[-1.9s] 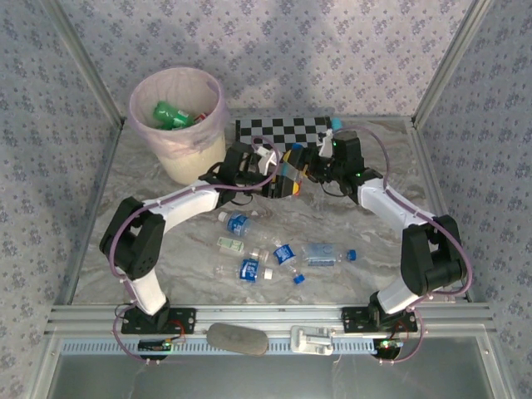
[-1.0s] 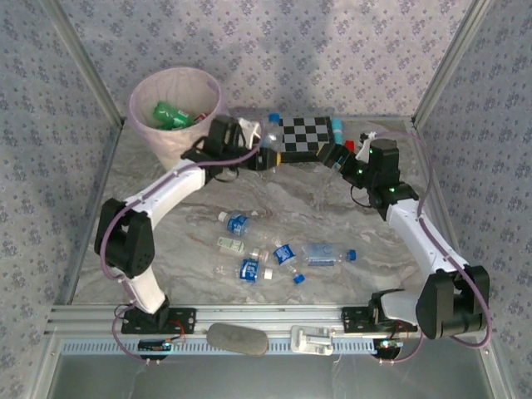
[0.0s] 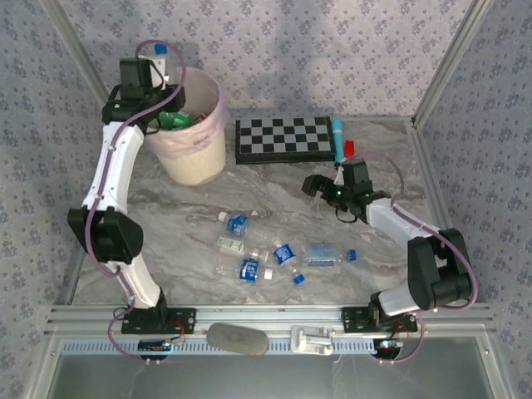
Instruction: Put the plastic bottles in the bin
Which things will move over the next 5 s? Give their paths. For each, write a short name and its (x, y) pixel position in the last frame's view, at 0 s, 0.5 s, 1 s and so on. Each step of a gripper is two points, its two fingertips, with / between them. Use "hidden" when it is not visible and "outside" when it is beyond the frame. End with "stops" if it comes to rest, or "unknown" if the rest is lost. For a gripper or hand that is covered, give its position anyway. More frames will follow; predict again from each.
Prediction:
Pepsi bottle with blue cap: (286, 258) (286, 258) (286, 258) (286, 258) (286, 258) (287, 251) (292, 224) (295, 197) (293, 183) (291, 183) (276, 168)
robot's left gripper: (163, 94)/(179, 93) (164, 111)/(186, 112) (158, 110)/(189, 108) (205, 143)/(233, 142) (208, 174)/(233, 168) (208, 174)/(233, 167) (213, 176)/(237, 170) (240, 182)/(262, 180) (270, 196)/(290, 195) (281, 194)/(297, 194) (286, 193)/(296, 192)
robot's right gripper: (305, 186)/(327, 196) (302, 183)/(324, 193) (286, 188)/(311, 192) (262, 222)/(284, 215) (266, 250)/(288, 238) (272, 251)/(291, 241) (274, 234)/(289, 229) (295, 179)/(306, 183) (294, 168)/(303, 173) (290, 170)/(299, 175) (288, 167)/(300, 174)

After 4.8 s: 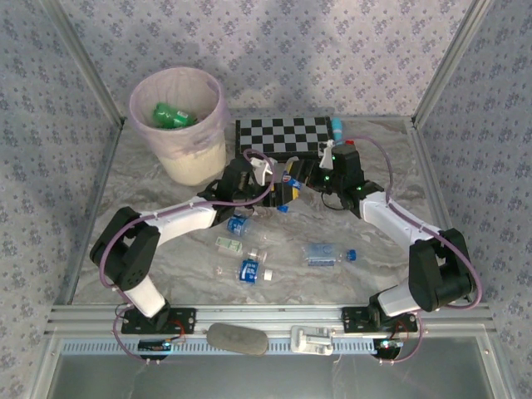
Pepsi bottle with blue cap: (291, 183) (259, 152) (227, 120) (199, 93) hidden hidden hidden hidden hidden hidden hidden
robot's left gripper: (285, 193)/(295, 193) (286, 192)/(295, 192) (263, 163)/(274, 163) (190, 106)/(204, 104) (155, 99)/(170, 95) (160, 111)/(182, 106) (158, 108)/(187, 101) (217, 141)/(243, 143) (249, 183)/(272, 187) (247, 183)/(270, 186) (243, 186)/(267, 188)
robot's right gripper: (289, 169)/(299, 174) (290, 162)/(307, 171) (308, 163)/(329, 174) (310, 171)/(332, 182) (311, 171)/(332, 182) (312, 173)/(334, 184) (316, 175)/(339, 187) (322, 191)/(348, 205) (335, 222)/(360, 241) (317, 240)/(337, 262) (315, 241)/(331, 258)

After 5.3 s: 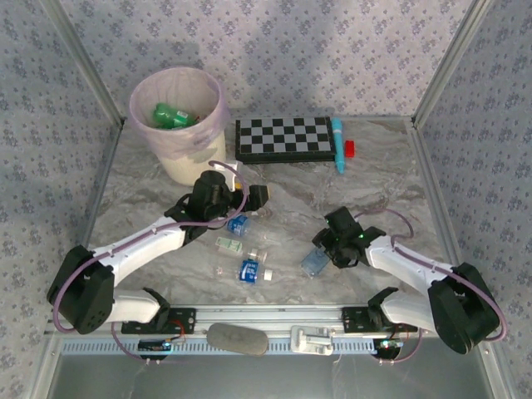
bottle with pale blue label and blue cap: (320, 256) (302, 210) (293, 187) (290, 181) (283, 173) (250, 130) (195, 85) (180, 93) (192, 110) stops
robot's left gripper: (241, 186)/(266, 188) (250, 189)/(272, 192) (271, 192)/(288, 194) (283, 197)/(292, 198) (277, 194)/(287, 195) (251, 141)/(264, 144) (176, 98)/(194, 99) (165, 111)/(182, 111) (163, 111)/(192, 109) (178, 125)/(207, 122) (178, 159)/(204, 152)
robot's right gripper: (317, 244)/(330, 256) (299, 194)/(311, 202) (286, 170)/(296, 178) (284, 169)/(294, 176) (290, 162)/(308, 174) (305, 162)/(327, 174) (299, 171)/(320, 183) (299, 172)/(320, 184) (294, 175)/(315, 184) (246, 206)/(268, 197) (241, 238)/(257, 220)

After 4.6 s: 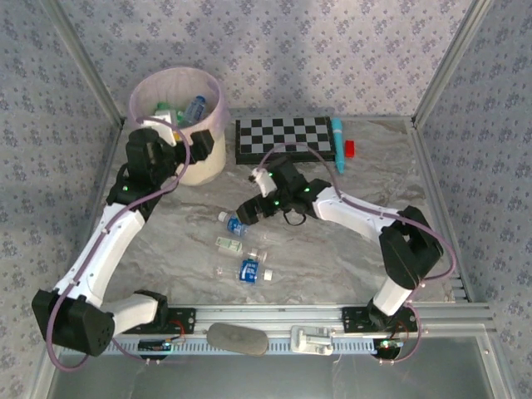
bottle with blue label and white cap: (249, 229) (247, 228) (246, 228) (248, 219) (254, 196) (256, 178) (253, 173) (246, 160) (214, 112) (179, 91) (172, 95)
robot's left gripper: (179, 136)/(207, 132) (179, 160)/(205, 153) (182, 160)/(207, 152) (182, 161)/(207, 152) (199, 160)/(220, 151) (236, 173)/(256, 164) (246, 173)/(258, 168) (244, 169)/(255, 165) (212, 112)/(226, 110) (156, 82)/(173, 81) (166, 104)/(183, 103)
robot's right gripper: (240, 215)/(261, 203) (243, 238)/(259, 221) (248, 238)/(259, 223) (251, 236)/(259, 225) (255, 202)/(265, 195) (253, 192)/(262, 186) (251, 190)/(259, 185) (247, 193)/(263, 184) (251, 195)/(270, 182) (253, 195)/(273, 183) (255, 197)/(276, 185)

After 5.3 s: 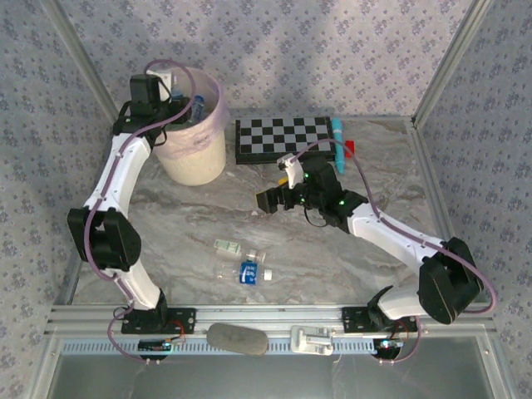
bottle with blue label and white cap: (175, 100) (171, 113) (169, 117) stops
clear bottle with green label: (239, 250) (239, 250) (239, 250) (239, 250) (238, 250) (238, 249) (241, 245) (250, 239) (262, 214) (276, 180) (275, 181)
robot's left gripper: (164, 104)/(185, 104) (161, 105)/(193, 103) (171, 125)/(200, 119) (167, 161)/(193, 151) (167, 167)/(191, 156) (167, 167)/(191, 156) (167, 168)/(191, 157) (169, 169)/(193, 157) (189, 171)/(210, 159) (232, 179)/(251, 169) (255, 174)/(272, 167)
robot's right gripper: (257, 195)/(279, 183) (254, 203)/(276, 189) (242, 223)/(261, 205) (231, 254)/(246, 232) (231, 250)/(244, 229) (230, 250)/(242, 227) (235, 253)/(247, 229) (241, 246)/(249, 231) (251, 217)/(261, 206) (268, 184)/(280, 177) (266, 184)/(277, 178)

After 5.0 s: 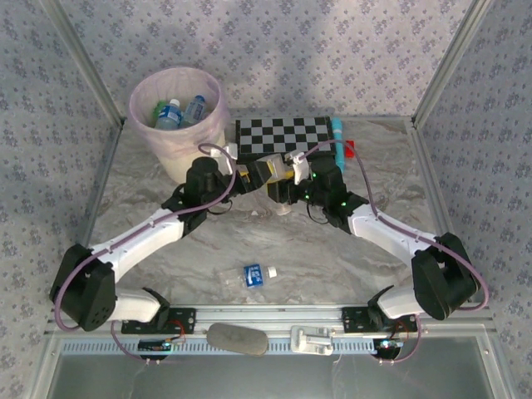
clear bottle with green label: (275, 181) (269, 186) (264, 178) (239, 150) (200, 110) (161, 97) (169, 99) (183, 100) (198, 100) stops
robot's left gripper: (254, 175)/(271, 167) (262, 175)/(277, 167) (264, 174)/(275, 169) (246, 139)/(258, 135) (196, 87)/(213, 86) (134, 81)/(154, 76) (156, 84)/(174, 82) (162, 97)/(192, 93) (156, 100)/(185, 94) (191, 158)/(213, 150) (189, 164)/(211, 154)
robot's right gripper: (267, 184)/(278, 178) (260, 190)/(270, 183) (259, 193)/(272, 183) (260, 194)/(280, 178) (261, 195)/(282, 180) (263, 195)/(284, 181) (264, 198)/(287, 184) (265, 198)/(287, 184) (256, 215)/(276, 197) (241, 271)/(249, 242) (244, 289)/(247, 260)

